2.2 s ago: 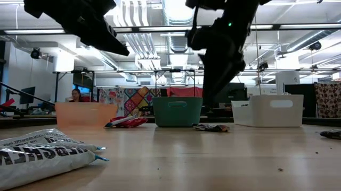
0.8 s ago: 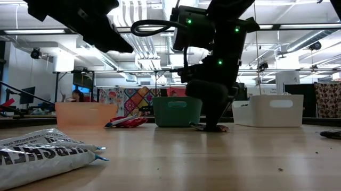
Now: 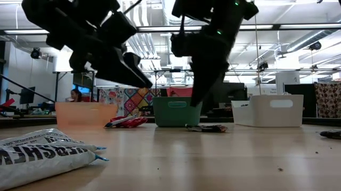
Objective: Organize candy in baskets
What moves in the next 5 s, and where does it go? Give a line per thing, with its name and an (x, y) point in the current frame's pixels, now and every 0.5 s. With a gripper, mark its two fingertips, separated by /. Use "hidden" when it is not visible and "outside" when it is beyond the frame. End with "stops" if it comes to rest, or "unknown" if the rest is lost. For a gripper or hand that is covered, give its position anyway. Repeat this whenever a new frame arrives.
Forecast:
dark brown Hershey's bar: (207, 128) (207, 128) (207, 128) (207, 128) (206, 127) (204, 125) (193, 90) (176, 50) (166, 43) (150, 55) (108, 72)
robot's left gripper: (150, 85)/(143, 85) (147, 88)/(141, 87) (157, 72)/(152, 70) (163, 60)/(159, 57) (162, 61)/(159, 57) (163, 61)/(159, 57) (162, 61)/(159, 57) (163, 57)/(162, 51) (165, 36)/(162, 28) (162, 54)/(162, 53) (109, 70)/(109, 70)
robot's right gripper: (194, 105)/(194, 105) (203, 103)/(203, 103) (213, 103)/(214, 103) (217, 104)/(219, 104) (210, 128)/(214, 124) (213, 135)/(214, 134) (201, 105)/(201, 105) (181, 50)/(182, 50) (172, 48)/(173, 47) (174, 53)/(178, 52) (178, 53)/(184, 53)

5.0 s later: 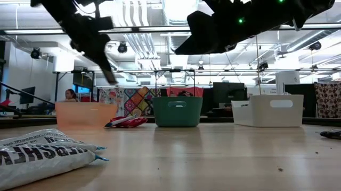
dark brown Hershey's bar: (108, 72) (88, 91) hidden hidden hidden hidden hidden hidden hidden hidden hidden
dark brown Hershey's bar: (334, 135) (334, 135) (334, 135) (334, 135) (334, 135) (334, 135) (332, 134) (290, 103) (223, 51) (201, 38) (196, 29)
robot's left gripper: (109, 70)/(109, 70) (89, 83)/(91, 84) (93, 81)/(97, 83) (115, 53)/(112, 52) (111, 50)/(105, 48) (112, 49)/(107, 48) (117, 42)/(112, 40) (125, 43)/(118, 39) (143, 24)/(133, 19) (166, 25)/(161, 21) (183, 18)/(176, 12)
robot's right gripper: (178, 53)/(184, 53) (173, 49)/(180, 49) (177, 51)/(182, 54) (251, 78)/(256, 82) (331, 74)/(334, 77) outside outside outside (211, 55)/(212, 56) (186, 35)/(186, 37) (183, 26)/(183, 27)

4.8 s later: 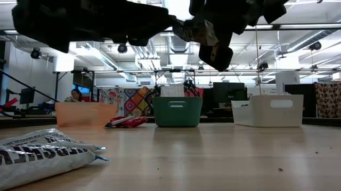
dark brown Hershey's bar: (195, 32) (197, 24) (168, 53) (136, 67) (104, 82) (85, 91) hidden hidden hidden hidden hidden
white and blue candy bar: (120, 121) (120, 121) (120, 121) (120, 121) (120, 121) (120, 121) (120, 121) (120, 121) (120, 121) (116, 122) (117, 115)
red candy bar: (132, 123) (132, 123) (132, 123) (132, 123) (132, 123) (132, 123) (132, 123) (132, 123) (132, 123) (136, 122) (139, 122)
robot's left gripper: (174, 20)/(167, 15) (182, 16)/(181, 15) (162, 41)/(162, 40) (94, 57)/(94, 57) (83, 78)/(83, 78) (84, 90)/(85, 91) (102, 85)/(105, 86) (124, 92)/(124, 92) (122, 112)/(123, 115) (120, 122)/(121, 125) (121, 121)/(121, 122)
robot's right gripper: (185, 33)/(185, 34) (184, 25)/(184, 26) (182, 36)/(182, 49) (184, 49)/(185, 63) (180, 55)/(182, 66) stops

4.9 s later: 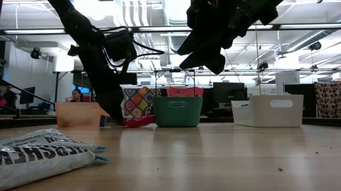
white and blue candy bar: (116, 121) (122, 93) (128, 58) (136, 30) (151, 30) (173, 42) (194, 54) (239, 72) hidden hidden hidden
robot's left gripper: (120, 122)/(121, 123) (123, 107)/(123, 108) (136, 49)/(136, 48) (136, 26)/(136, 25) (156, 19)/(155, 18) (158, 15)/(158, 14) (154, 28)/(153, 23) (128, 56)/(127, 49) (128, 71)/(127, 67) (127, 101)/(127, 104) (132, 114)/(134, 120)
robot's right gripper: (179, 54)/(181, 66) (178, 53)/(180, 64) (158, 28)/(160, 36) (150, 2)/(153, 11) (150, 6)/(153, 14) (150, 9)/(151, 11) (152, 21)/(152, 21) (242, 65)/(243, 64) (243, 73)/(248, 71) (224, 68)/(229, 67) (222, 68)/(227, 66)

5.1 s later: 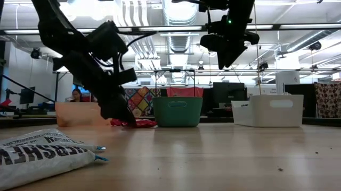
red candy bar: (139, 124) (138, 121) (135, 94) (139, 16) (146, 15) (152, 15) (166, 42) hidden hidden hidden hidden
robot's left gripper: (132, 116)/(135, 122) (131, 124)/(132, 125) (128, 103)/(128, 103) (133, 19)/(133, 18) (147, 15)/(147, 15) (153, 11)/(152, 9) (137, 57)/(136, 56) (124, 78)/(122, 79) (128, 81)/(126, 83) (130, 101)/(128, 106) (132, 113)/(131, 118)
robot's right gripper: (222, 68)/(227, 66) (221, 67)/(226, 66) (192, 49)/(195, 51) outside outside outside (169, 48)/(170, 48) (177, 68)/(180, 69) (176, 68)/(183, 71) (177, 71)/(184, 73) (179, 73)/(186, 75)

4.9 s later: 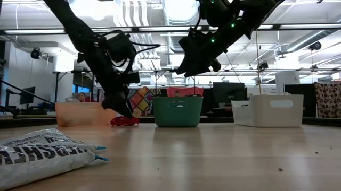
red candy bar: (125, 121) (125, 121) (134, 83) (142, 49) (149, 36) (156, 23) (160, 23) (173, 56) (180, 90) (180, 104) hidden
robot's left gripper: (131, 112)/(130, 117) (130, 120)/(129, 123) (133, 109)/(133, 109) (144, 35)/(144, 35) (139, 10)/(139, 10) (160, 13)/(160, 13) (160, 13)/(159, 10) (135, 49)/(134, 44) (107, 67)/(106, 62) (81, 60)/(78, 51) outside
robot's right gripper: (179, 73)/(186, 75) (179, 73)/(186, 75) (177, 71)/(183, 74) (163, 48)/(168, 52) (155, 18)/(159, 26) (151, 21)/(154, 28) (152, 25)/(152, 25) (168, 64)/(169, 64) (177, 88)/(178, 88) (174, 87)/(180, 87) (170, 77)/(177, 79)

